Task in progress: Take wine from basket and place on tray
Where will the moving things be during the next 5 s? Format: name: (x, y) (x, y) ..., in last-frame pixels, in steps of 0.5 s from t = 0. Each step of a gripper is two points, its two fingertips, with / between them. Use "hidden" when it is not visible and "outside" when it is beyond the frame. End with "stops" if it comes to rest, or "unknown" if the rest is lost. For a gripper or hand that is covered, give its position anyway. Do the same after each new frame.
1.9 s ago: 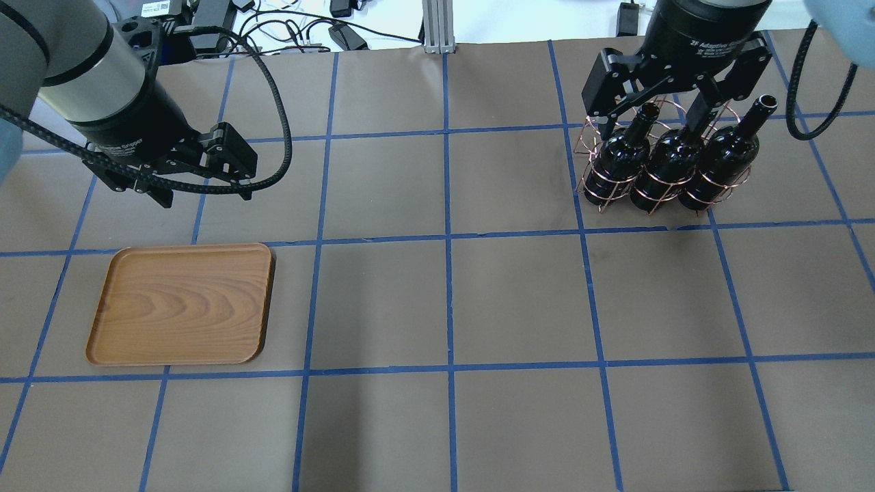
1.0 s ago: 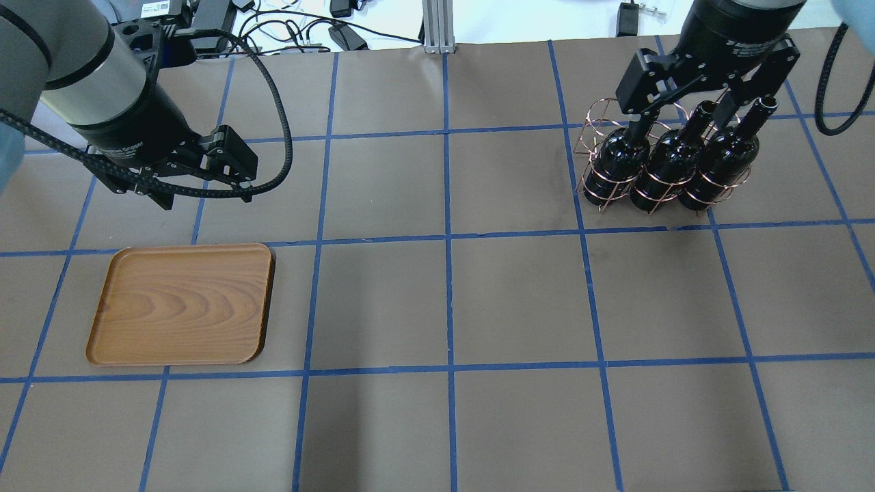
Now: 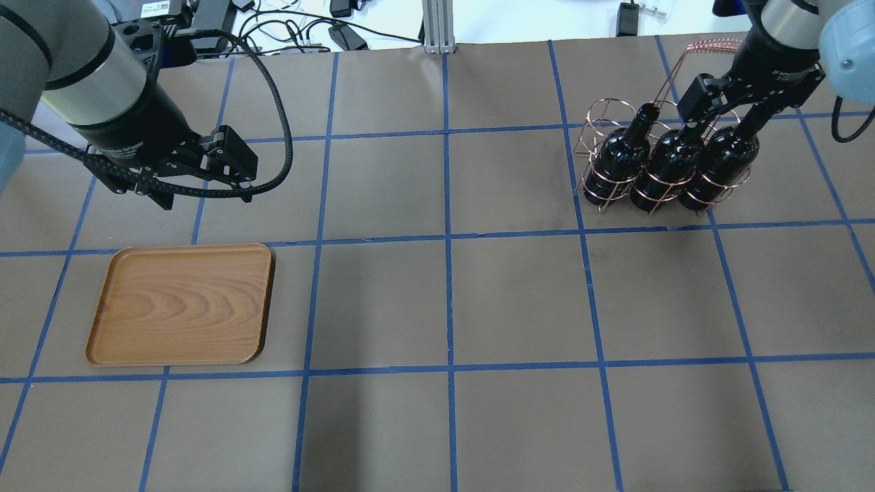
dark wine bottle: (673, 160) (673, 160) (673, 160) (673, 160) (673, 155) (674, 149) (670, 139) (615, 167) (531, 205) (454, 237) (418, 254)
robot's left gripper: (174, 202)/(247, 195) (174, 202)/(247, 195) (175, 203)/(247, 196) (174, 203)/(247, 196) (174, 204)/(247, 197) (175, 206)/(248, 199) (176, 207)/(248, 200) (176, 207)/(249, 200) (175, 205)/(248, 198) (151, 199)/(224, 188) (142, 200)/(216, 189)
robot's right gripper: (692, 132)/(752, 124) (687, 128)/(744, 127) (683, 127)/(734, 127) (688, 127)/(723, 127) (685, 124)/(718, 123) (689, 123)/(710, 123) (705, 79)/(729, 78) (730, 72)/(761, 70) (536, 154)/(565, 156) (400, 214)/(424, 218) (364, 239)/(386, 243)

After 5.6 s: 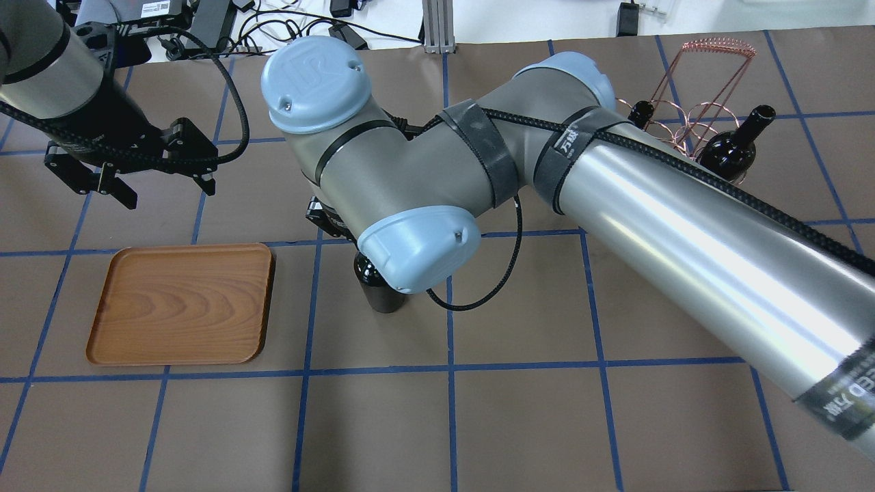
dark wine bottle: (377, 273) (377, 273) (377, 273) (377, 273) (377, 273) (377, 273) (377, 273) (378, 274) (378, 274) (377, 273) (360, 258)
robot's left gripper: (137, 201)/(210, 189) (141, 203)/(212, 190) (163, 204)/(234, 194) (251, 206)/(321, 207) (306, 217)/(372, 225) (325, 237)/(384, 247) (333, 244)/(384, 252) (343, 249)/(381, 255) (352, 252)/(380, 257) (354, 254)/(376, 258) (347, 245)/(368, 248)
robot's right gripper: (365, 245)/(387, 249) (337, 221)/(386, 232) (477, 131)/(548, 133) (622, 109)/(699, 97) (626, 111)/(704, 99) (621, 118)/(697, 108) stops

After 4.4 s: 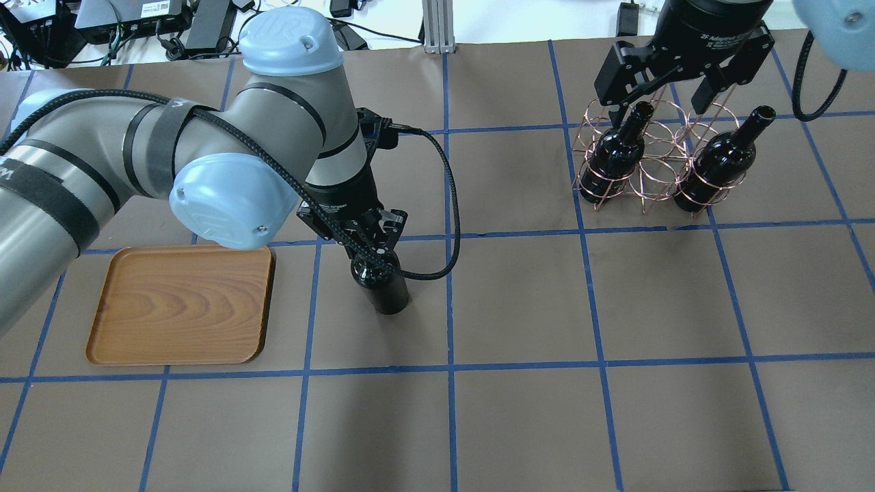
dark wine bottle: (379, 275) (362, 260) (300, 236) (203, 232) (149, 259) (145, 267) stops
robot's left gripper: (353, 254)/(377, 258) (351, 247)/(372, 251) (273, 210)/(296, 212) (150, 198)/(173, 200) (98, 233)/(120, 233) (94, 241)/(115, 240) (78, 236)/(120, 235) (60, 197)/(126, 195) (117, 175)/(188, 172) (161, 176)/(232, 178) (173, 187)/(245, 191)
robot's right gripper: (616, 120)/(693, 108) (615, 120)/(692, 109) (610, 121)/(685, 111) (606, 124)/(680, 115) (605, 124)/(680, 115) (603, 122)/(677, 114) (603, 118)/(677, 110) stops

